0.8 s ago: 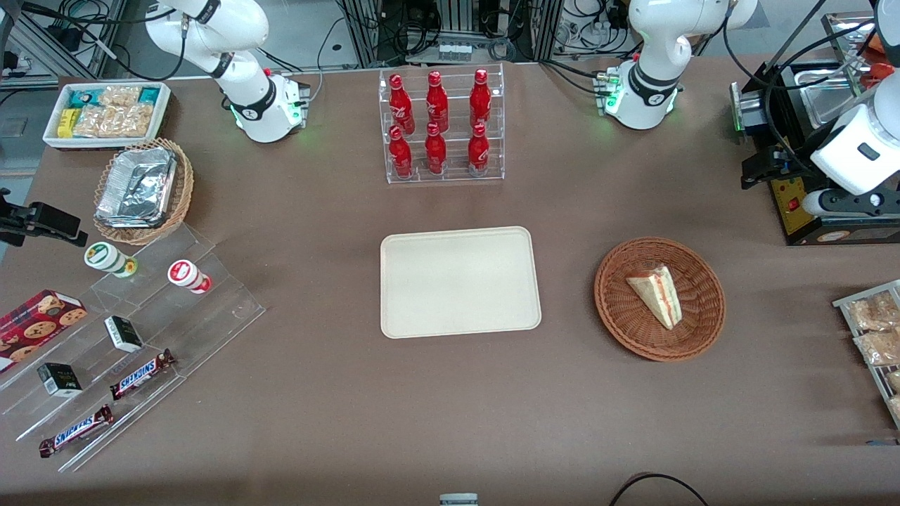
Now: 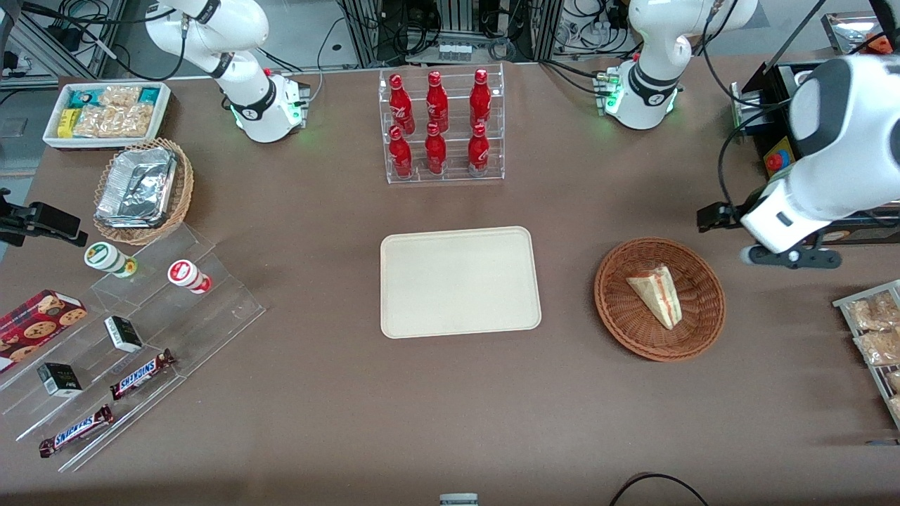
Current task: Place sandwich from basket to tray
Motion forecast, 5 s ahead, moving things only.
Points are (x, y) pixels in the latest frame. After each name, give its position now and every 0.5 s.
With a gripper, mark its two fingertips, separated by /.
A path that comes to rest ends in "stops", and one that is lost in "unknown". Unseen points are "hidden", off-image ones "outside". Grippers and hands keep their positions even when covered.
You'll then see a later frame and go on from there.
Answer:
triangular sandwich: (657, 295) (657, 295) (657, 295) (657, 295) (657, 295) (659, 293) (636, 291) (579, 291) (511, 290) (470, 289) (466, 287)
gripper: (702, 228)/(751, 231) (670, 255)/(714, 256) (665, 268)/(700, 252) (650, 293)/(674, 267) (643, 293)/(667, 267) (646, 288)/(662, 274) (647, 281)/(654, 275) (561, 272)/(568, 269) (485, 270)/(492, 267) (453, 270)/(460, 267) (455, 269)/(462, 267)

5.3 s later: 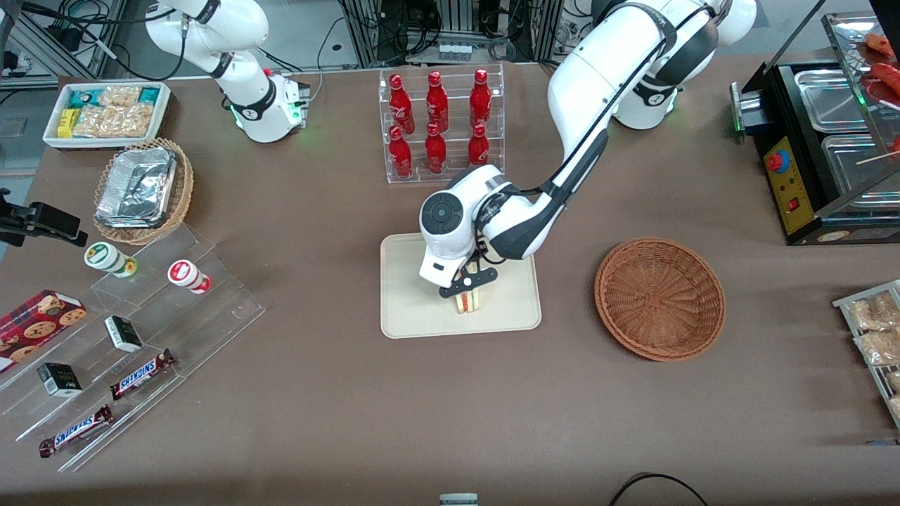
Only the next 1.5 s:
gripper: (459, 268)/(465, 265) (452, 273)/(466, 267) (439, 268)/(478, 253) (507, 265)/(549, 245)

